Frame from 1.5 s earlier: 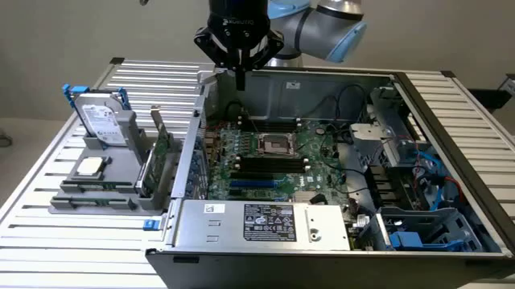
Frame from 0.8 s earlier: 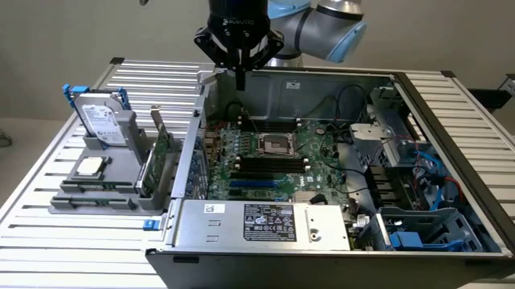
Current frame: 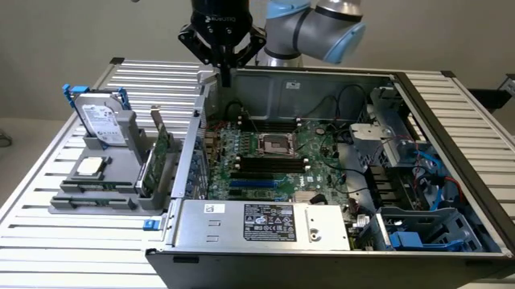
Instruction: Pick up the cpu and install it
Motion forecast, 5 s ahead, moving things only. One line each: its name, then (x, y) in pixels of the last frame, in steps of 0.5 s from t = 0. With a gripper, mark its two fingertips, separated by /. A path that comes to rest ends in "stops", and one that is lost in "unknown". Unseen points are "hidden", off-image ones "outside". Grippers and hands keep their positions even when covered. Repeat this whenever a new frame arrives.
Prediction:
gripper: (226, 85)/(226, 85) (214, 81)/(213, 81) (201, 79)/(201, 79) (188, 80)/(188, 80) (175, 80)/(175, 80) (162, 80)/(162, 80) (150, 81)/(149, 81) (137, 81)/(136, 81) (124, 82)/(124, 82) (111, 83)/(111, 83) (99, 84)/(99, 84)

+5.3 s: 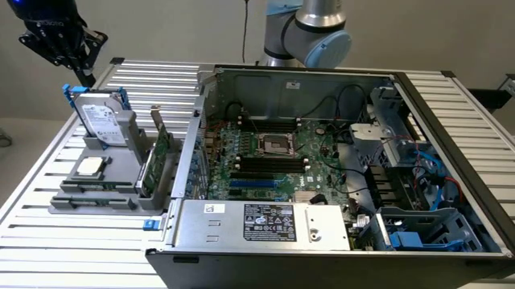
gripper: (92, 85)/(92, 85) (80, 87)/(80, 87) (72, 90)/(71, 90) (66, 94)/(66, 94) (61, 98)/(61, 98) (61, 98)/(61, 98) (61, 98)/(61, 98) (61, 98)/(61, 98) (65, 98)/(56, 98) (70, 98)/(51, 97) (71, 101)/(47, 99)

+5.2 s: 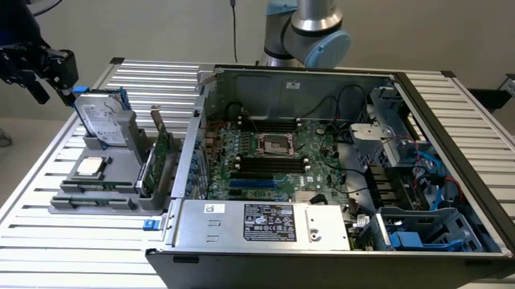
gripper: (71, 103)/(46, 101) (72, 108)/(47, 106) (71, 117)/(47, 115) (76, 125)/(51, 123) (83, 130)/(55, 128) (87, 134)/(59, 132) (89, 137)/(61, 135) (91, 140)/(63, 139) (92, 143)/(65, 142) (93, 146)/(66, 145) (95, 149)/(67, 149)

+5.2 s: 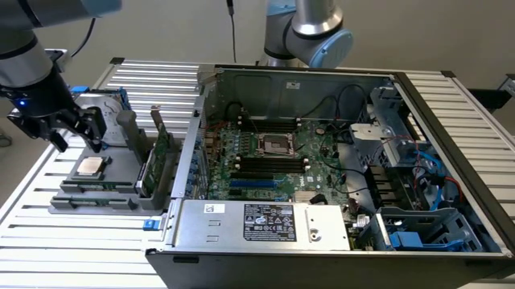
gripper: (96, 150)/(67, 150) (100, 152)/(66, 152) (101, 155)/(68, 155) (103, 158)/(70, 158) (104, 160)/(72, 160) (103, 160)/(71, 159) (102, 162)/(71, 161) (103, 164)/(72, 163) stops

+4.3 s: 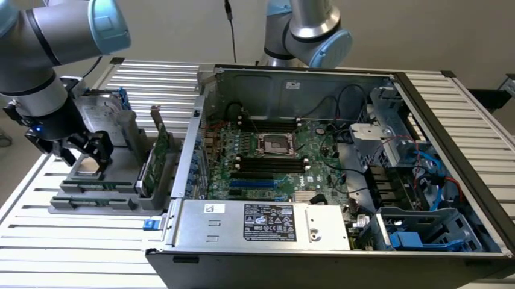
silver square CPU: (89, 165) (89, 165) (89, 165) (89, 165) (89, 165) (89, 165) (89, 165) (89, 165) (88, 163) (86, 159) (82, 152)
gripper: (104, 166)/(74, 164) (104, 167)/(74, 164) (105, 168)/(75, 165) (105, 168)/(76, 165) (105, 168)/(76, 165) (105, 168)/(76, 165) (102, 169)/(81, 166) (102, 168)/(81, 166) (101, 166)/(80, 164) (99, 163)/(78, 160) (95, 156)/(74, 154)

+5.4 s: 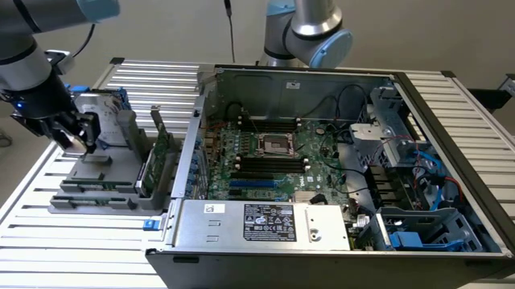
silver square CPU: (78, 146) (76, 139) (78, 131) (82, 123) (87, 114) (93, 104) (99, 94) (109, 85) (119, 76) (132, 72) (145, 67)
gripper: (92, 151)/(69, 148) (90, 143)/(67, 140) (94, 135)/(70, 132) (98, 127)/(74, 124) (103, 118)/(77, 115) (109, 108)/(82, 105) (117, 99)/(89, 95) (126, 90)/(98, 86) (137, 82)/(108, 78) (149, 75)/(119, 70) (162, 70)/(131, 65)

